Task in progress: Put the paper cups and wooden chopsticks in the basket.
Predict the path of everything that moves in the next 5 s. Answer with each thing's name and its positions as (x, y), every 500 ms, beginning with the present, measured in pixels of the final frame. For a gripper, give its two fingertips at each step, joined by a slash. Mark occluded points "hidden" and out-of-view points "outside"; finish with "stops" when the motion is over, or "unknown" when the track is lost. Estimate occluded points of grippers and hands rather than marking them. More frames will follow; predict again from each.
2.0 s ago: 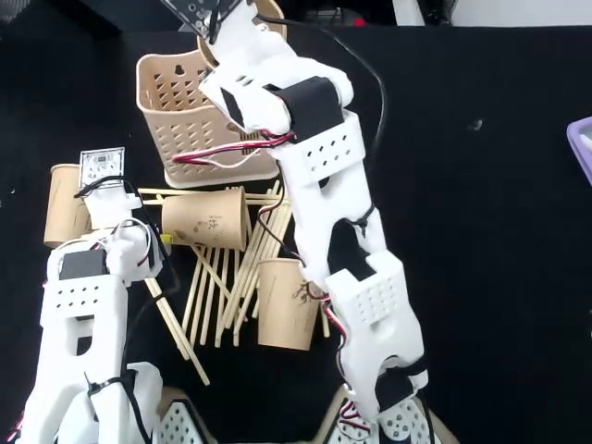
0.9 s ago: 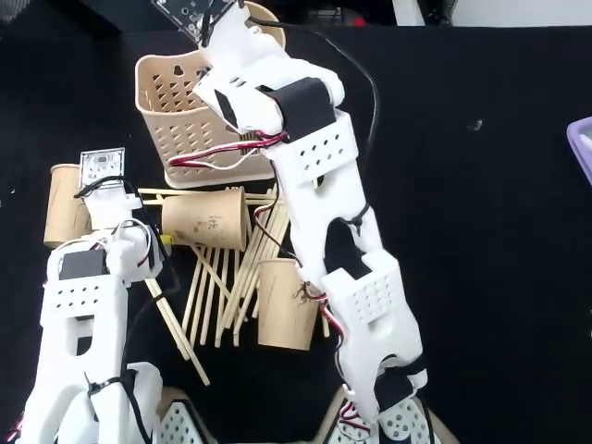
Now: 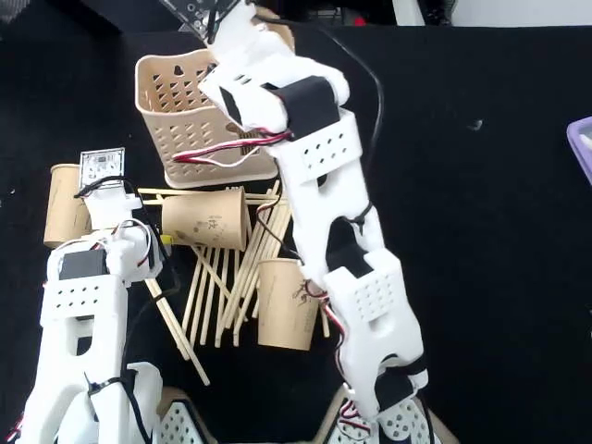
brown paper cup: (250, 65) (245, 93) hidden hidden (245, 94) stops
brown paper cup: (289, 303) (289, 303) (289, 303) (289, 303) (289, 303) (293, 308) (309, 252) (297, 91) (258, 40) (251, 65) (244, 87)
right gripper: (213, 72)/(231, 57) (216, 74)/(246, 57) (209, 122)/(242, 104) (242, 201)/(262, 182) (276, 280)/(282, 261) (281, 291)/(285, 281) (294, 270)/(298, 261) (285, 126)/(292, 117) (240, 71)/(247, 63) (236, 88)/(245, 76) (228, 81)/(252, 62)

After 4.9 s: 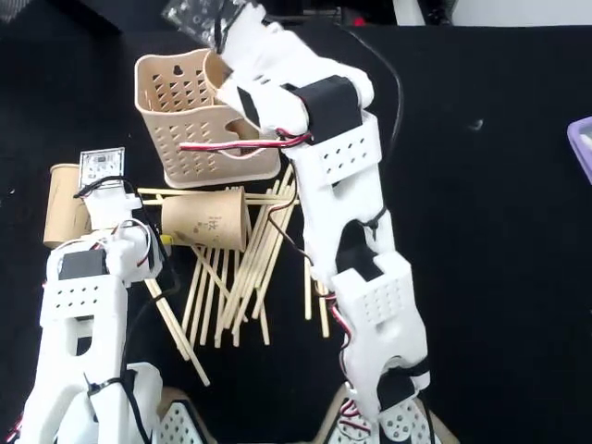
brown paper cup: (205, 219) (205, 219) (205, 219) (205, 219) (204, 208) (188, 209) (233, 142) (261, 58) (259, 39) (252, 40) (246, 42)
wooden chopstick: (219, 202) (219, 202) (219, 202) (219, 202) (217, 189) stops
right gripper: (231, 83)/(253, 63) (221, 85)/(250, 68) (225, 138)/(258, 121) (228, 211)/(253, 202) (222, 220)/(238, 212) (211, 231)/(218, 225) (259, 175)/(267, 167) (288, 98)/(295, 89) (280, 68)/(286, 59) (276, 64)/(282, 55) (272, 61)/(278, 52)

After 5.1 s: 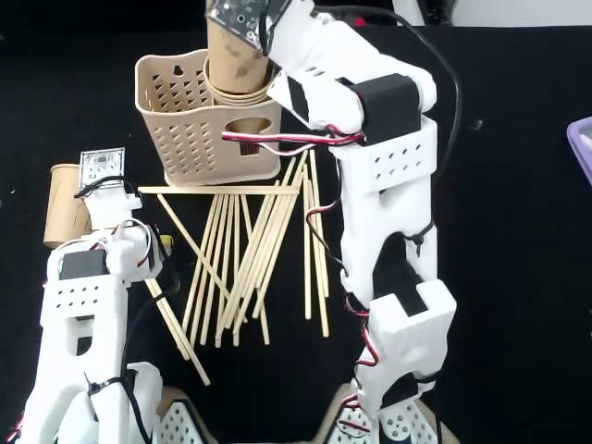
brown paper cup: (241, 40) (241, 77) (241, 77) (241, 78) (241, 78) (241, 78) (241, 78) (241, 78) (241, 80) stops
right gripper: (273, 67)/(286, 44) (256, 43)/(289, 27) (256, 60)/(289, 43) (224, 64)/(256, 48) (206, 65)/(234, 52) (201, 57)/(219, 51) (221, 81)/(233, 75) (227, 78)/(237, 73) (219, 70)/(228, 66) (220, 60)/(228, 57) (226, 83)/(234, 80)

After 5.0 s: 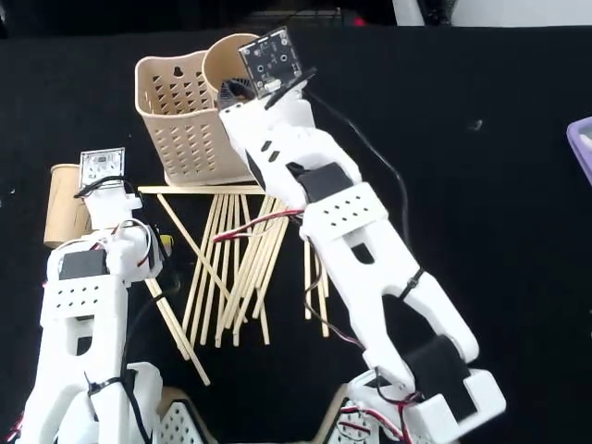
brown paper cup: (75, 206) (75, 206) (75, 206) (75, 206) (75, 206) (76, 210) (82, 224) (80, 232) (54, 250) (28, 268) (25, 281)
left gripper: (132, 257)/(142, 257) (132, 257)/(142, 257) (94, 245)/(105, 244) (57, 180)/(83, 173) (50, 172)/(84, 163) (46, 169)/(83, 160) (53, 188)/(74, 183) (55, 204)/(69, 201) (34, 222)/(43, 219) (13, 241)/(17, 237) (11, 257)/(14, 253)
right gripper: (226, 83)/(234, 80) (228, 6)/(238, 3) (327, 165)/(340, 160) (346, 237)/(357, 234) stops

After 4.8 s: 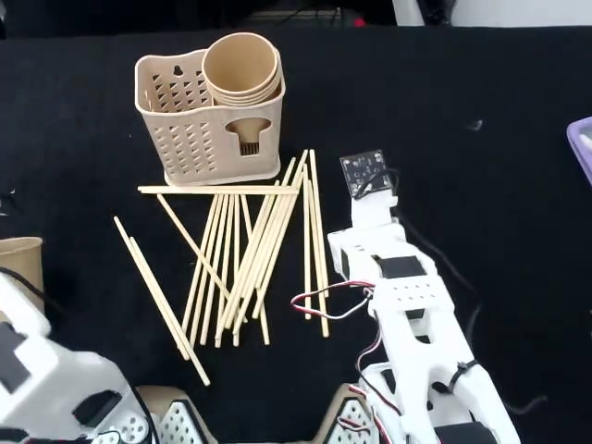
brown paper cup: (13, 279) (44, 283) (75, 286) (69, 285) (44, 300) (40, 302) (42, 302) (40, 283) (30, 150) (130, 46) (215, 36)
left gripper: (0, 252)/(2, 248) (27, 264)/(32, 260) (54, 277)/(63, 272) (44, 279)/(57, 273) (27, 302)/(37, 297) (14, 310)/(25, 305) (13, 313)/(23, 307) (17, 294)/(26, 289) (9, 175)/(17, 168) (102, 76)/(111, 71) (182, 60)/(192, 58)

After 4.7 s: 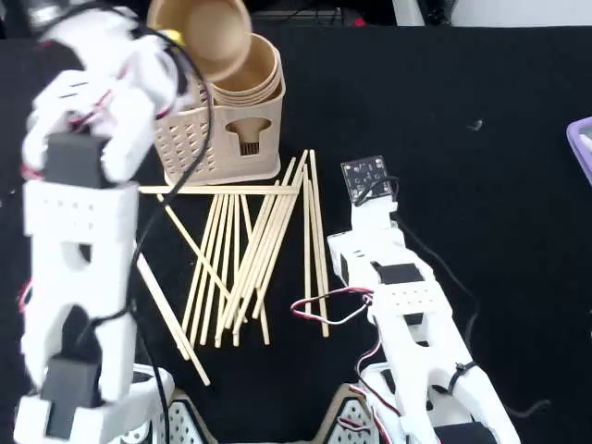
brown paper cup: (200, 30) (224, 40) (249, 50) (251, 51) (236, 57) (241, 77) stops
left gripper: (166, 57)/(176, 55) (193, 62)/(202, 60) (219, 67)/(228, 66) (215, 65)/(242, 57) (192, 52)/(225, 39) (199, 61)/(228, 52) (225, 91)/(250, 92) (214, 104)/(249, 103) (159, 170)/(207, 168) (110, 253)/(143, 246) (104, 278)/(133, 270)
right gripper: (345, 244)/(356, 241) (345, 244)/(356, 241) (345, 244)/(356, 241) (345, 244)/(356, 241) (345, 244)/(356, 241) (345, 244)/(356, 241) (345, 244)/(356, 241) (345, 244)/(356, 241) (345, 244)/(356, 241) (310, 246)/(329, 239) (302, 244)/(321, 238)

